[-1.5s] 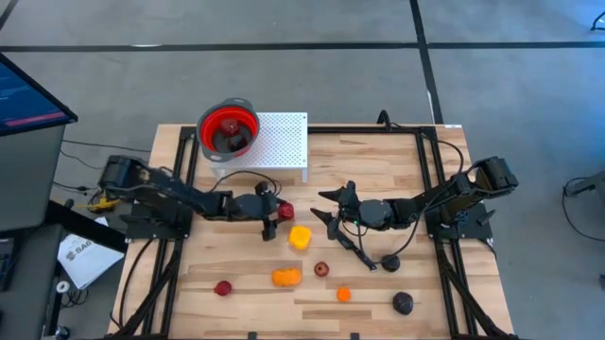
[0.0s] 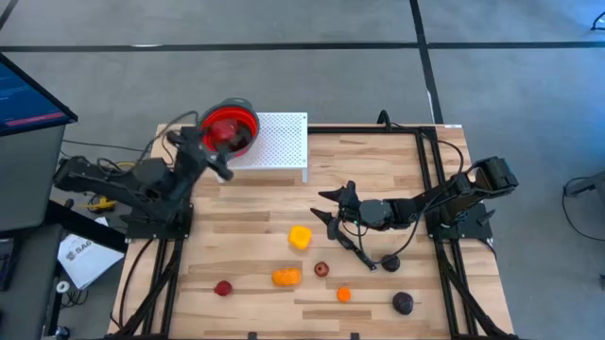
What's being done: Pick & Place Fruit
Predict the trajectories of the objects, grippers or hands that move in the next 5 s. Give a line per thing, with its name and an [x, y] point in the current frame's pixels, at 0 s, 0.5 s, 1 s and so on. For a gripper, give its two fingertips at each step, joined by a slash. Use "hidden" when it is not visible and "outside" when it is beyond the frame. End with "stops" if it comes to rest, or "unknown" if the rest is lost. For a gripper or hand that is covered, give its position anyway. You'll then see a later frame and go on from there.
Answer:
robot's left gripper: [212, 123]/[229, 135] [190, 112]/[209, 119] [196, 120]/[215, 127] [219, 128]/[235, 137] [216, 121]/[230, 130] [211, 121]/[225, 129] [205, 124]/[220, 133] [204, 119]/[223, 131] [231, 148]/[237, 165] [257, 215]/[251, 235] [266, 220]/[263, 240]
robot's right gripper: [310, 209]/[318, 194] [310, 209]/[318, 194] [310, 209]/[318, 194] [310, 208]/[317, 194] [310, 208]/[317, 193] [310, 208]/[317, 194] [310, 208]/[317, 194] [310, 208]/[317, 194] [308, 216]/[312, 200] [306, 232]/[306, 210] [296, 250]/[294, 227]

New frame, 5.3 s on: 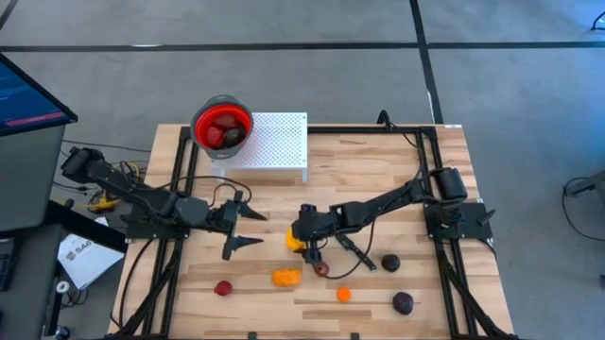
yellow bell pepper: [297, 238] [292, 232] [287, 226] [282, 218] [279, 212] [279, 208] [278, 205] [277, 208] [266, 193] [240, 147] [224, 120]
robot's left gripper: [266, 220]/[263, 240] [265, 216]/[264, 237] [268, 222]/[264, 243] [274, 205]/[276, 233] [281, 199]/[287, 225] [281, 194]/[289, 220] [281, 194]/[289, 216] [280, 195]/[288, 218] [274, 199]/[281, 223] [227, 129]/[244, 149] [215, 108]/[234, 122]
robot's right gripper: [294, 251]/[293, 228] [290, 239]/[289, 222] [281, 241]/[279, 220] [278, 226]/[281, 206] [273, 222]/[277, 202] [274, 216]/[280, 197] [273, 214]/[280, 195] [275, 216]/[284, 190] [303, 207]/[318, 184] [296, 209]/[311, 189] [296, 211]/[310, 190]

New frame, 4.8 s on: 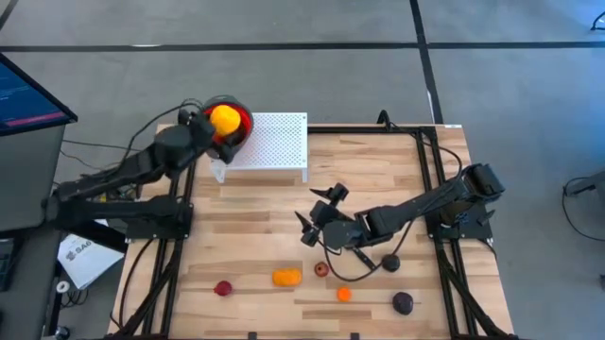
yellow bell pepper: [224, 120] [223, 120] [222, 119] [227, 118] [232, 116] stops
small red apple: [321, 269] [321, 269] [321, 269] [321, 269] [321, 269] [321, 269] [321, 269] [321, 269] [318, 266] [302, 244] [289, 226]
robot's left gripper: [218, 112]/[236, 127] [215, 109]/[234, 123] [213, 113]/[233, 127] [212, 116]/[232, 130] [213, 116]/[231, 130] [250, 152]/[252, 168] [266, 218]/[262, 233] [276, 225]/[273, 240] [277, 224]/[275, 239] [279, 230]/[273, 249] [279, 210]/[279, 237]
robot's right gripper: [296, 211]/[310, 190] [296, 211]/[310, 190] [296, 211]/[309, 191] [296, 211]/[309, 191] [296, 211]/[309, 191] [299, 221]/[308, 200] [318, 273]/[315, 252] [319, 282]/[315, 262] [317, 274]/[316, 263] [286, 238]/[284, 225] [285, 234]/[283, 222]

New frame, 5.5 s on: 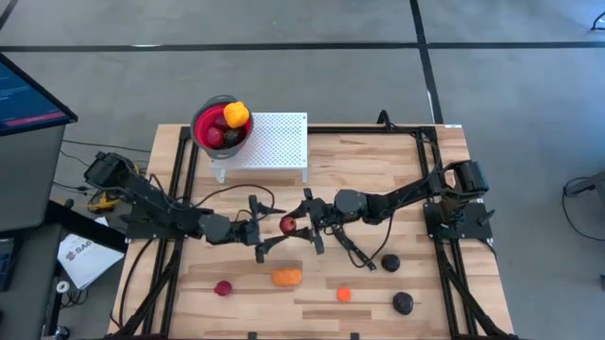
small red apple: [288, 225] [287, 225] [288, 225] [282, 219] [247, 181] [202, 124] [202, 119] [208, 115] stops
robot's left gripper: [287, 213]/[289, 236] [288, 216]/[290, 234] [288, 220]/[289, 234] [288, 222]/[289, 236] [240, 167]/[250, 177] [192, 120]/[206, 126] [199, 120]/[213, 125] [205, 114]/[219, 119] [210, 111]/[222, 116] [207, 114]/[222, 121] [209, 106]/[223, 115]
robot's right gripper: [284, 233]/[282, 220] [283, 232]/[281, 219] [285, 237]/[282, 222] [295, 243]/[294, 227] [288, 235]/[289, 218] stops

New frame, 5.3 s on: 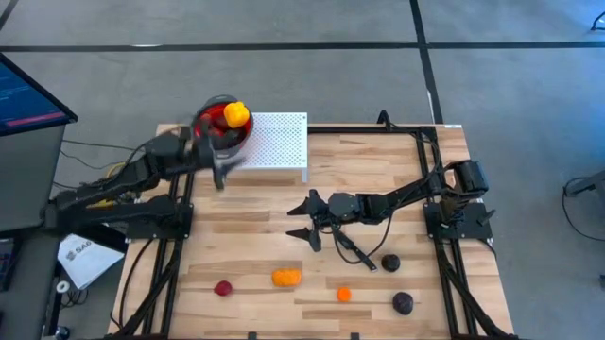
small crimson fruit: [223, 288] [223, 288] [223, 288] [223, 288] [225, 286] [237, 259] [247, 193] hidden hidden hidden hidden
robot's left gripper: [242, 142]/[247, 157] [255, 226]/[252, 245] [225, 265]/[222, 285] [223, 278]/[221, 297] [227, 277]/[227, 294] [235, 262]/[236, 274] [259, 186]/[261, 199] [233, 120]/[233, 133] [231, 114]/[223, 124] [228, 121]/[218, 129] [231, 123]/[218, 133]

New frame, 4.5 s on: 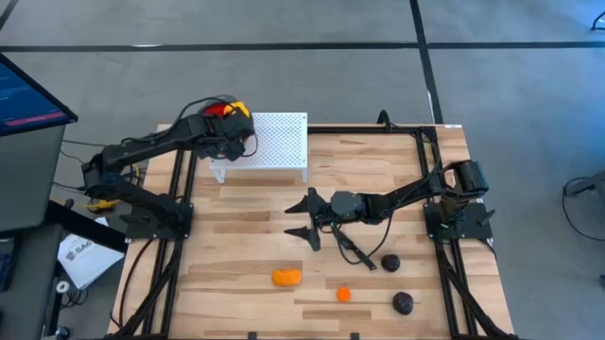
orange bell pepper: [286, 277] [286, 277] [286, 277] [286, 277] [286, 277] [286, 277] [286, 277] [282, 271] [284, 270] [270, 239] [236, 170]
robot's left gripper: [228, 121]/[218, 129] [231, 123]/[218, 133] [222, 115]/[210, 126] [219, 114]/[219, 128] [259, 211]/[257, 223] [273, 259]/[266, 278] [289, 259]/[282, 283] [287, 262]/[286, 283] [287, 264]/[287, 278] [276, 232]/[276, 249] [217, 133]/[229, 144]
robot's right gripper: [284, 231]/[285, 212] [284, 231]/[285, 212] [284, 230]/[285, 212] [284, 231]/[284, 212] [300, 244]/[300, 223] [298, 239]/[301, 218] [298, 253]/[299, 232] [306, 279]/[304, 255] [307, 279]/[305, 256] [304, 273]/[303, 250] [296, 246]/[298, 224]

